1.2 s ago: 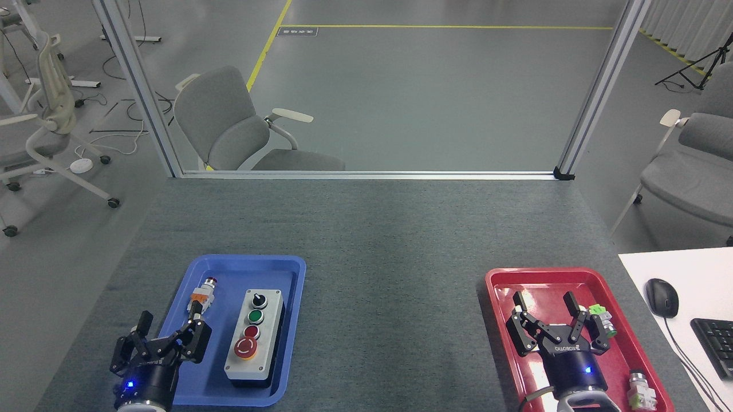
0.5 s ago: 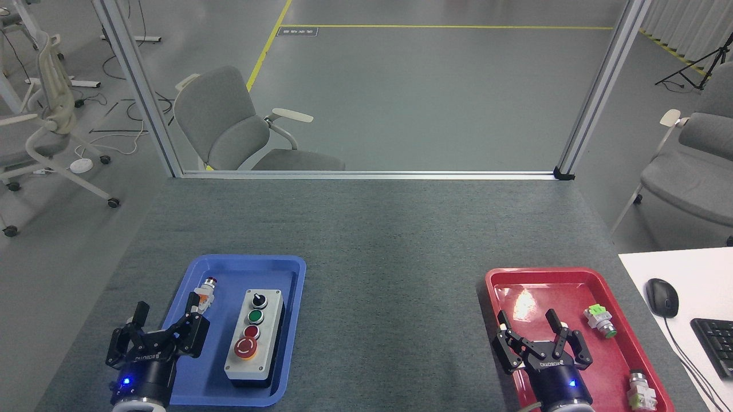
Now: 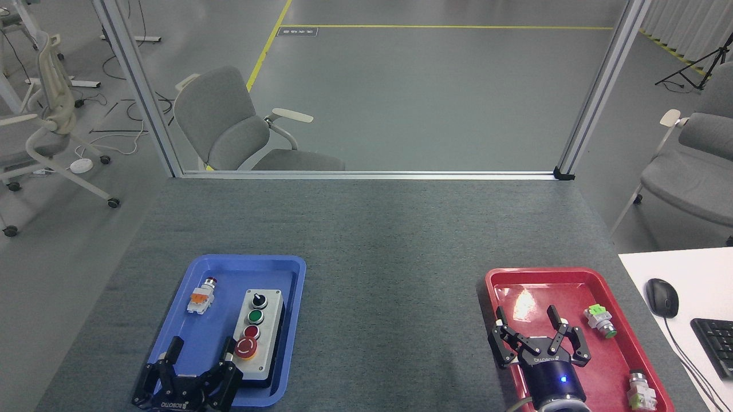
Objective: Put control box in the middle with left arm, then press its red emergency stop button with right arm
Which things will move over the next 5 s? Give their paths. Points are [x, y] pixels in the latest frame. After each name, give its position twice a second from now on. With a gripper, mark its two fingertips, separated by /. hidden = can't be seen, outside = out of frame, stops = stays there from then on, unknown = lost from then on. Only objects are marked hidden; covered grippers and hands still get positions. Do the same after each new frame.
grey control box with buttons: [254, 335] [254, 335] [254, 335] [254, 335] [254, 335] [254, 333] [254, 330] [253, 319] [294, 307] [377, 316] [402, 323]
robot's left gripper: [175, 336]/[223, 335] [210, 356]/[258, 356] [207, 360]/[255, 359] [213, 360]/[259, 357] [221, 361]/[266, 359] [223, 354]/[268, 352] [247, 345]/[247, 345] [245, 333]/[245, 333] [280, 319]/[280, 319] [382, 329]/[382, 329] [394, 335]/[394, 335]
robot's right gripper: [547, 307]/[501, 309] [536, 299]/[490, 300] [538, 302]/[491, 302] [543, 305]/[495, 304] [540, 306]/[493, 305] [539, 304]/[492, 305] [536, 304]/[489, 305] [524, 304]/[480, 306] stops

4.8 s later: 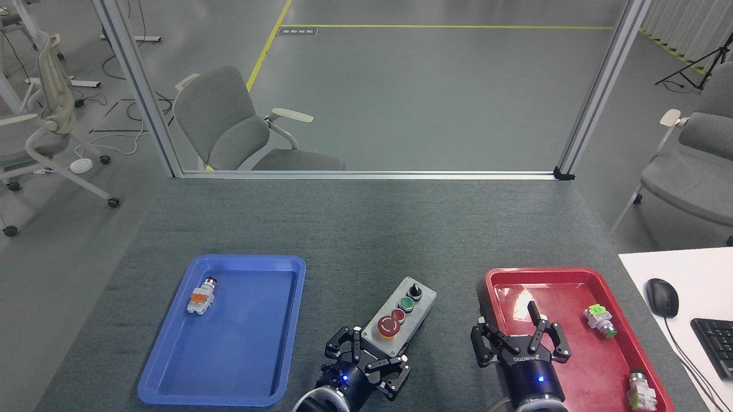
robot's left gripper: [390, 329]/[390, 329] [388, 334]/[400, 341] [369, 327]/[409, 347] [335, 339]/[374, 361] [219, 313]/[260, 324] [117, 307]/[163, 302] [166, 311]/[210, 310] [160, 309]/[207, 309] stops
robot's right gripper: [528, 305]/[483, 307] [527, 305]/[483, 307] [526, 307]/[482, 309] [512, 304]/[484, 306] [475, 308]/[470, 309] [420, 313]/[420, 313] [374, 318]/[374, 318] [363, 327]/[363, 327] [365, 319]/[365, 319] [458, 288]/[414, 298] [554, 316]/[507, 316]

